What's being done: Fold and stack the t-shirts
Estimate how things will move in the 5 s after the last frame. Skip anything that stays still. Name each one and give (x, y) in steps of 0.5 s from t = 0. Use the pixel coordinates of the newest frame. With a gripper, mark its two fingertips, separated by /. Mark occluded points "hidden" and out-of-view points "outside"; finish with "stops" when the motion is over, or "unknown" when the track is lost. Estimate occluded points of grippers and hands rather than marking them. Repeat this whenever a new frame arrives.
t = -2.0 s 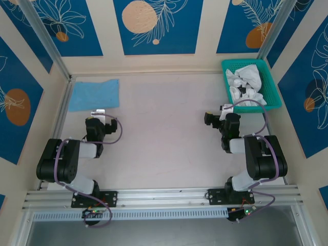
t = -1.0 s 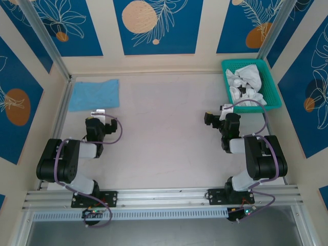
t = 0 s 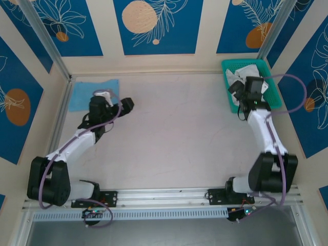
white t-shirt with black print: (245, 87) (245, 87) (245, 87) (230, 80) (213, 73) (196, 80) (179, 108) (167, 126) (167, 126) (172, 106) (167, 112)
robot's left gripper: (118, 106)/(131, 101) (142, 121)/(157, 121) (143, 120)/(158, 121) (143, 121)/(158, 121) (143, 119)/(158, 120) (117, 118)/(134, 111) (135, 132)/(151, 128) (148, 137)/(157, 132) (156, 128)/(156, 128) (162, 65)/(162, 65) (135, 97)/(135, 97)
robot's right gripper: (237, 88)/(251, 101) (240, 84)/(251, 94) (238, 88)/(240, 89) (237, 74)/(237, 74) (230, 33)/(230, 33) (186, 62)/(194, 62) (195, 112)/(206, 118) (179, 122)/(187, 127) (180, 126)/(180, 126) (188, 74)/(189, 74) (196, 101)/(196, 101)

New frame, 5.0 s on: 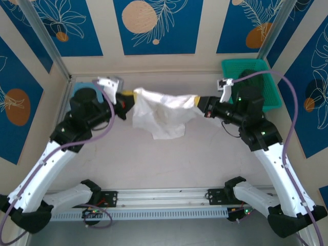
white t-shirt with black print: (167, 112) (163, 120) (174, 90) (175, 121) (175, 142) (175, 146) (175, 146) (172, 144) (164, 139) stops
robot's left gripper: (136, 93)/(136, 93) (142, 96)/(142, 96) (158, 41)/(158, 41) (112, 96)/(131, 100) (140, 118)/(154, 118) (144, 147)/(159, 148) (149, 154)/(157, 154) (151, 152)/(151, 152) (140, 136)/(140, 136) stops
robot's right gripper: (196, 98)/(196, 98) (191, 99)/(191, 99) (202, 40)/(202, 40) (193, 108)/(202, 109) (192, 106)/(203, 111) (193, 109)/(204, 113) (201, 112)/(211, 117) (204, 118)/(205, 118) (208, 116)/(208, 116) (211, 121)/(214, 123) (207, 120)/(215, 126)

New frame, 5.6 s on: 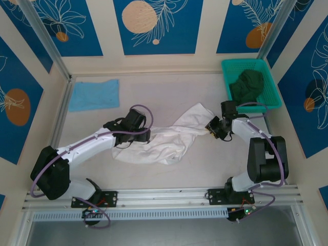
white t-shirt with black print: (165, 140) (165, 140) (165, 140) (166, 140) (165, 139) (165, 139) (166, 138) (168, 136) (169, 135) (180, 119) (184, 113)
robot's left gripper: (136, 133)/(146, 134) (134, 137)/(145, 137) (144, 137)/(149, 137) (145, 136)/(145, 136) (143, 132)/(143, 132) (143, 131)/(143, 131) (142, 131)/(142, 131) (142, 129)/(142, 129) (139, 119)/(139, 119) (137, 93)/(137, 93) (130, 78)/(143, 75)
robot's right gripper: (208, 129)/(211, 133) (207, 128)/(211, 132) (208, 129)/(211, 132) (209, 130)/(210, 131) (209, 129)/(213, 133) (210, 129)/(212, 131) (210, 129)/(211, 129) (211, 126)/(211, 126) (213, 116)/(213, 116) (216, 87)/(216, 87) (209, 67)/(218, 73)

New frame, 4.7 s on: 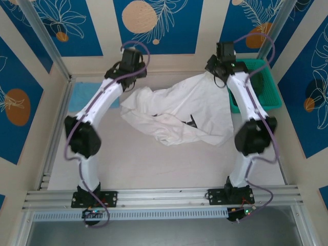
white t-shirt with black print: (184, 112) (183, 113) (182, 114) (181, 114) (181, 113) (181, 113) (181, 113) (176, 118) (174, 121) stops
robot's left gripper: (132, 71)/(141, 69) (133, 99)/(147, 97) (163, 112)/(176, 113) (172, 118)/(173, 119) (169, 111)/(175, 112) (178, 122)/(187, 127) (175, 123)/(175, 123) (133, 128)/(133, 128) (91, 139)/(107, 133) (121, 122)/(137, 119) (130, 114)/(139, 112)
robot's right gripper: (212, 66)/(214, 68) (202, 83)/(214, 89) (216, 134)/(224, 143) (217, 139)/(219, 141) (218, 133)/(218, 133) (218, 133)/(219, 133) (219, 133)/(219, 133) (218, 127)/(218, 127) (224, 131)/(226, 135) (209, 119)/(216, 126) (194, 106)/(202, 112)

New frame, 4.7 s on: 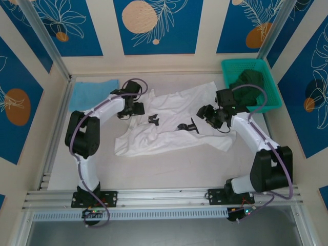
white t-shirt with black print: (175, 121) (175, 121) (173, 122) (169, 122) (167, 122) (167, 122) (168, 121) (169, 120) (170, 117) (172, 113) (173, 109)
robot's left gripper: (125, 115)/(140, 113) (134, 114)/(135, 113) (117, 122)/(117, 122) (99, 123)/(103, 121) (123, 100)/(126, 99) (134, 101)/(138, 101) (140, 93)/(144, 93) (139, 89)/(146, 88) (130, 111)/(135, 110) (132, 110)/(136, 109) (137, 101)/(144, 99)
robot's right gripper: (200, 115)/(208, 121) (191, 100)/(198, 104) (187, 97)/(192, 100) (190, 96)/(194, 101) (190, 95)/(195, 99) (189, 96)/(194, 99) (195, 92)/(200, 96) (190, 87)/(196, 89) (190, 109)/(196, 111) (191, 111)/(197, 113) (191, 98)/(199, 102)

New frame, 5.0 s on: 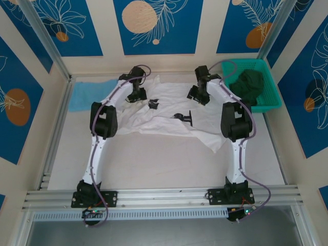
robot's left gripper: (137, 101)/(144, 99) (129, 104)/(142, 99) (137, 112)/(148, 107) (140, 106)/(151, 102) (141, 104)/(151, 102) (143, 107)/(149, 106) (144, 110)/(144, 110) (133, 144)/(137, 144) (121, 154)/(131, 152) (143, 151)/(155, 146) (147, 151)/(156, 147)
robot's right gripper: (191, 98)/(199, 102) (209, 126)/(218, 132) (213, 151)/(220, 158) (213, 150)/(218, 155) (217, 151)/(217, 151) (221, 148)/(221, 149) (222, 149)/(222, 149) (223, 148)/(223, 148) (223, 148)/(223, 148) (221, 146)/(221, 146) (221, 145)/(221, 145)

